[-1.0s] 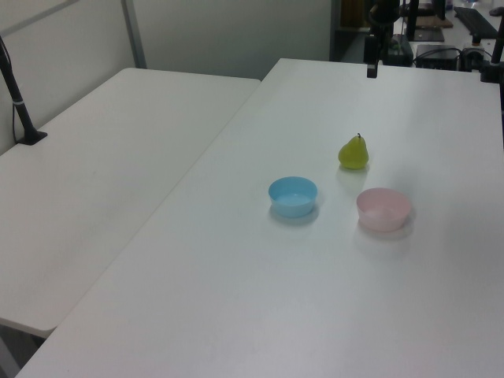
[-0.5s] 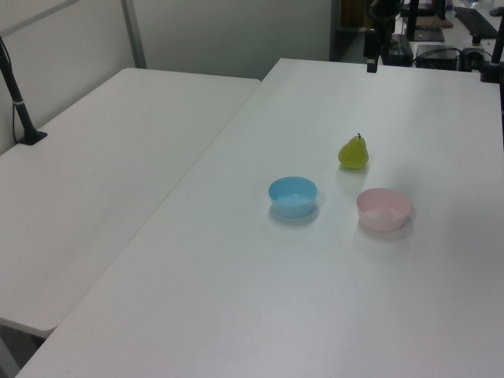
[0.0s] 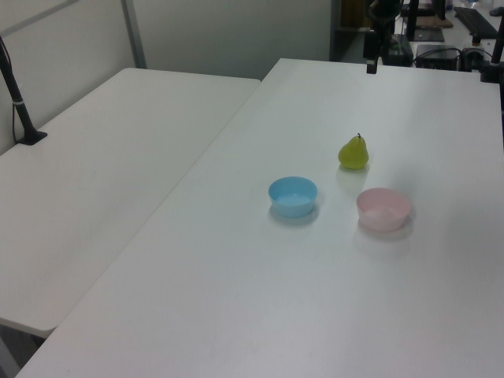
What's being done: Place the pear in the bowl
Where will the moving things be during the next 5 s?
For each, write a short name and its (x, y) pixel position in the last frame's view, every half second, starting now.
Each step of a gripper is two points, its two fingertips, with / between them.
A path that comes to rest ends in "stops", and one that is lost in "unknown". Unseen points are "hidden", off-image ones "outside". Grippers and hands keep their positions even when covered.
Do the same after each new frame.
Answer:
green pear: (354, 154) (354, 154) (354, 154) (354, 154) (351, 140) (357, 118) (365, 144) (374, 190) (380, 206) stops
black robot gripper: (371, 73)/(376, 63) (367, 93)/(373, 81) (358, 135)/(363, 122) (352, 160)/(358, 146) (350, 151)/(356, 137) (356, 127)/(362, 115) (367, 154)/(372, 140) (377, 200)/(380, 184) (378, 215)/(382, 194) (366, 173)/(371, 154) (369, 100)/(375, 87)

